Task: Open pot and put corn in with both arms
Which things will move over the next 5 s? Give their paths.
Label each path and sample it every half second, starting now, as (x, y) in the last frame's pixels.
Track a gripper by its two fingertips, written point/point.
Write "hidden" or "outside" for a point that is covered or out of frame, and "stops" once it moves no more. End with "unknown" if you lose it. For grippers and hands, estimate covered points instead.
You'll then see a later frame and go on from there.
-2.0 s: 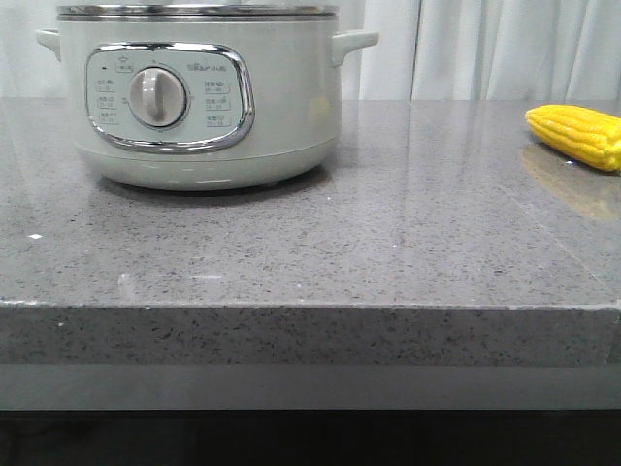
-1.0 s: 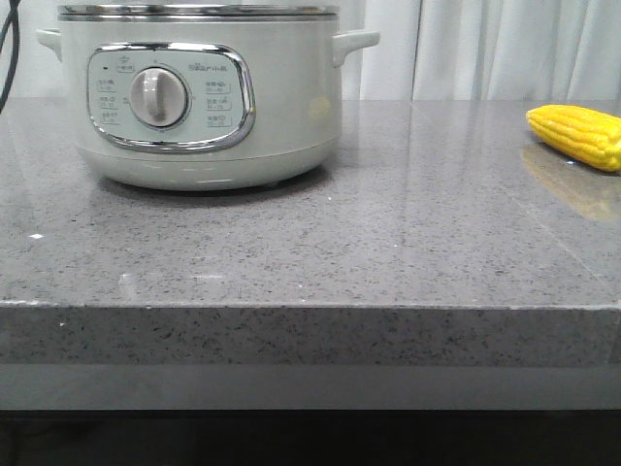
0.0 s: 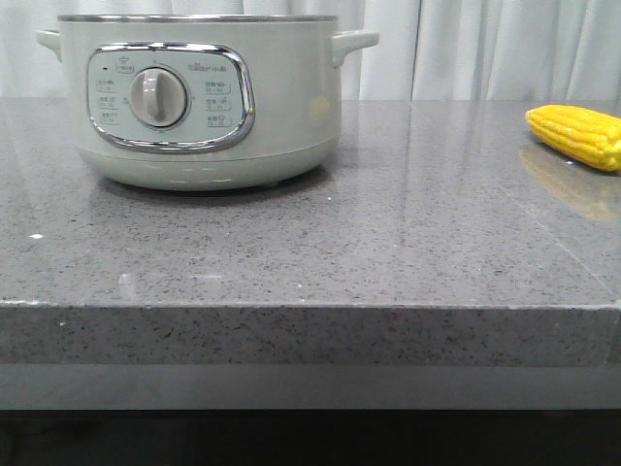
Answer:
yellow corn cob: (581, 138) (581, 138) (581, 138) (581, 138) (581, 138) (583, 124) (584, 106) (586, 88) hidden hidden hidden
robot's right gripper: outside outside outside outside outside (585, 86)/outside (558, 139)/(608, 140) (568, 118)/(610, 119) outside outside outside

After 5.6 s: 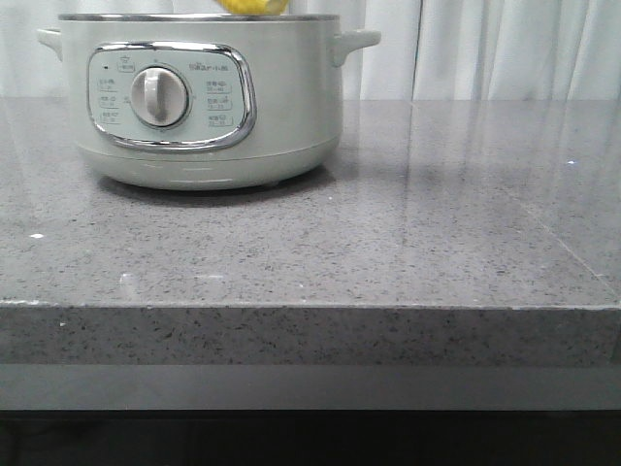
robot's right gripper: outside (215, 2)/(260, 8) outside outside outside outside stops

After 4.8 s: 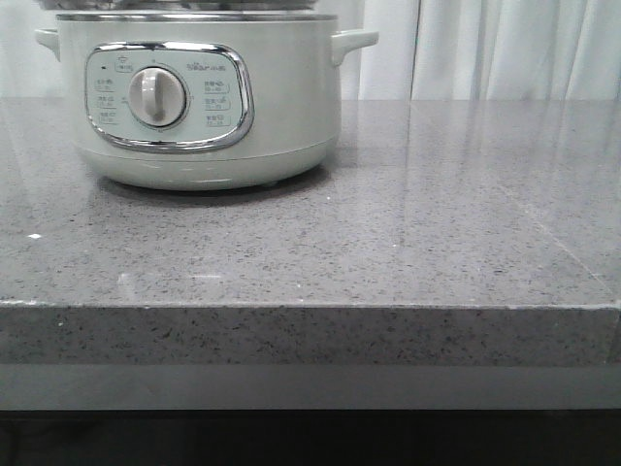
glass pot lid with steel rim: (178, 1) (182, 2) (193, 4) stops

